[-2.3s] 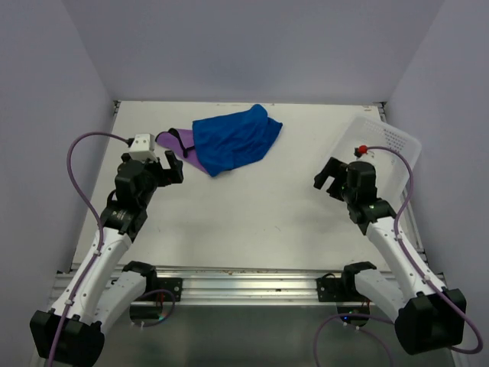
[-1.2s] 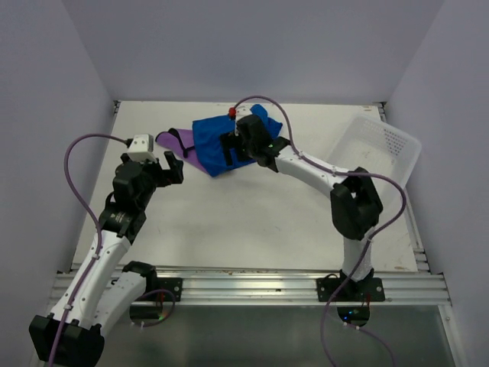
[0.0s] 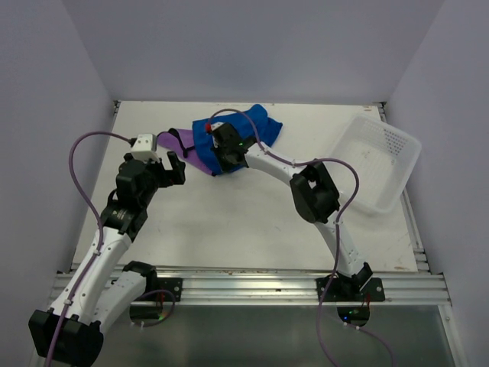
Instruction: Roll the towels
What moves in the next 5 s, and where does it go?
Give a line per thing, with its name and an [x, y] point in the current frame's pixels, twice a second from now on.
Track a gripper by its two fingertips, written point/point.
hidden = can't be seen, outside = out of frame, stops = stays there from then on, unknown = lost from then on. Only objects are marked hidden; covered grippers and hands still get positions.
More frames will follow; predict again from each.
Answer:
blue towel: [234, 139] [233, 145] [237, 159] [240, 164] [239, 164] [239, 164] [239, 164] [239, 164] [239, 165] [239, 165] [231, 168]
robot's left gripper: [156, 164]/[183, 163] [152, 164]/[180, 162] [183, 197]/[199, 189] [198, 214]/[204, 202] [205, 210]/[208, 198] [212, 211]/[216, 200] [212, 210]/[217, 202] [212, 211]/[217, 204] [213, 208]/[216, 204] [214, 204]/[214, 204] [184, 155]/[184, 155]
robot's right gripper: [224, 167]/[224, 167] [215, 129]/[215, 129] [225, 185]/[225, 185] [229, 204]/[229, 204] [222, 199]/[222, 199] [223, 201]/[223, 201] [223, 201]/[223, 201] [223, 204]/[223, 204] [221, 206]/[221, 206] [220, 210]/[222, 211] [254, 175]/[262, 179]

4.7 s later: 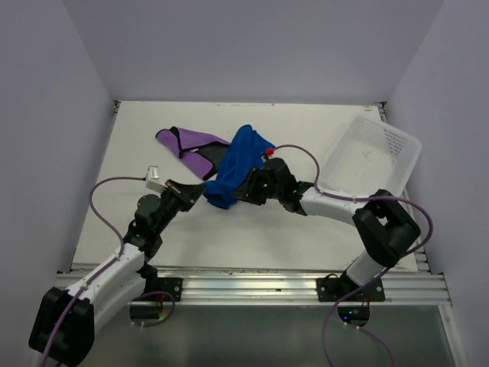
blue towel: [238, 165] [224, 170] [209, 175] [206, 176] [206, 177] [206, 170] [206, 162] [221, 176] [239, 198] [234, 199] [232, 200]
robot's left gripper: [205, 185]/[205, 185] [172, 154]/[172, 154] [146, 167]/[146, 167] [146, 167]/[146, 167] [151, 168]/[151, 168] [144, 161]/[144, 161] [134, 129]/[134, 129] [161, 173]/[161, 173] [145, 180]/[145, 180] stops
robot's right gripper: [232, 195]/[237, 198] [261, 177]/[270, 182] [268, 185]/[279, 189] [287, 189]/[299, 192] [261, 178]/[269, 181] [250, 177]/[250, 178] [265, 132]/[265, 132] [287, 193]/[287, 193] [290, 205]/[295, 205] [285, 226]/[295, 228] [278, 219]/[280, 220]

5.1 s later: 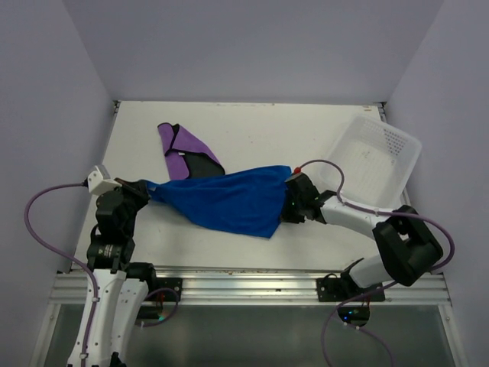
blue towel: [232, 200] [218, 199] [216, 199] [218, 199] stops
purple and black towel: [188, 155] [188, 155] [188, 155] [188, 155] [196, 153] [246, 137] [272, 132] stops
robot's left gripper: [143, 181]/[143, 181] [147, 183]/[147, 183] [150, 186]/[150, 186] [154, 186]/[154, 186] [158, 187]/[158, 187] [159, 188]/[159, 188] [159, 184]/[159, 184] [159, 179]/[159, 179] [157, 176]/[157, 176] stops
robot's right gripper: [279, 219]/[279, 219] [249, 192]/[250, 191] [255, 187]/[268, 185] [206, 166]/[219, 160] [223, 166]/[223, 166] [280, 124]/[282, 124] [262, 125]/[275, 123] [283, 181]/[288, 184] [266, 209]/[273, 216] [253, 206]/[259, 215] [253, 207]/[256, 212]

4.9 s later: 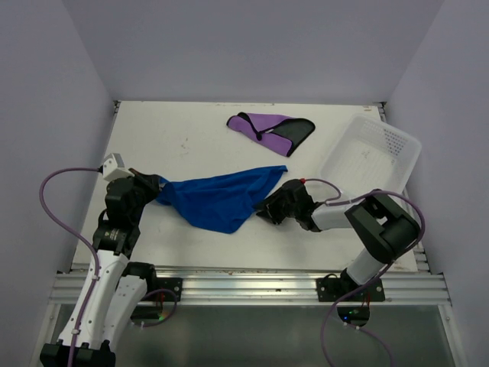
blue towel: [220, 198] [220, 198] [214, 187] [216, 153] [220, 142] [235, 184] [236, 188] [236, 191] [233, 189] stops
robot's left gripper: [156, 176]/[156, 176] [156, 177]/[156, 177] [155, 164]/[155, 164] [138, 130]/[138, 130] [137, 140]/[137, 140] [152, 188]/[152, 188] [159, 204]/[159, 204] [154, 204]/[154, 204] [147, 197]/[147, 197] [141, 190]/[141, 190] [145, 185]/[145, 185]
robot's right gripper: [253, 207]/[257, 213] [255, 207]/[255, 207] [280, 167]/[280, 167] [301, 121]/[301, 121] [308, 129]/[308, 129] [311, 183]/[311, 183] [313, 197]/[313, 197] [310, 184]/[310, 184] [306, 167]/[306, 167] [304, 162]/[304, 162] [307, 158]/[307, 158]

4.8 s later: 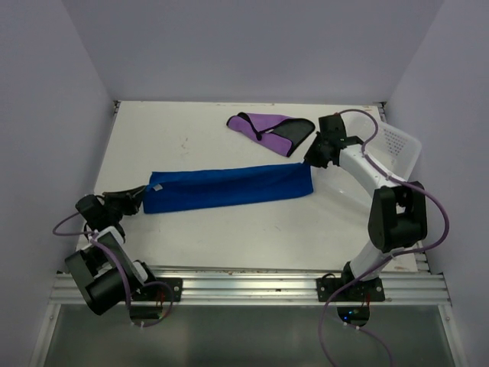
robot's left gripper: [144, 187]/[144, 187] [145, 184]/[145, 184] [143, 181]/[142, 176] [140, 179]/[139, 171] [136, 166]/[138, 160] [151, 158]/[152, 157] [160, 166]/[162, 166] [160, 170]/[165, 169] [162, 176]/[167, 175] [160, 178]/[164, 178] [161, 178]/[161, 178]
robot's right gripper: [306, 161]/[306, 161] [306, 158]/[306, 158] [304, 159]/[304, 159] [299, 153]/[304, 155] [297, 143]/[300, 145] [280, 182]/[280, 182] [283, 191]/[283, 191] stops

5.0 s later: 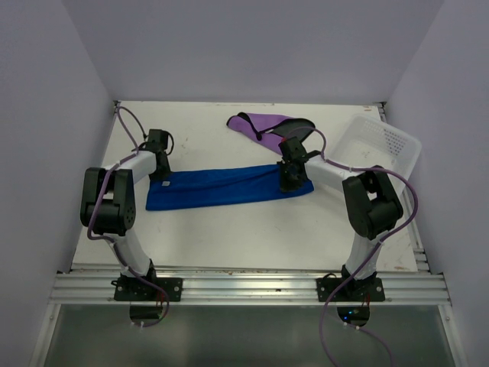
robot's left gripper: [161, 178]/[161, 178] [157, 173]/[157, 173] [151, 169]/[153, 168] [144, 162]/[154, 158] [142, 158]/[159, 151] [149, 173]/[169, 168] [155, 172]/[175, 167] [166, 172]/[187, 170] stops
robot's right gripper: [283, 191]/[283, 191] [283, 191]/[283, 191] [282, 191]/[282, 191] [280, 186]/[283, 186] [300, 181]/[313, 184] [306, 189]/[319, 198] [304, 184]/[315, 194] [305, 182]/[315, 192] [306, 185]/[309, 187] [303, 188]/[304, 188] [316, 185]/[316, 185]

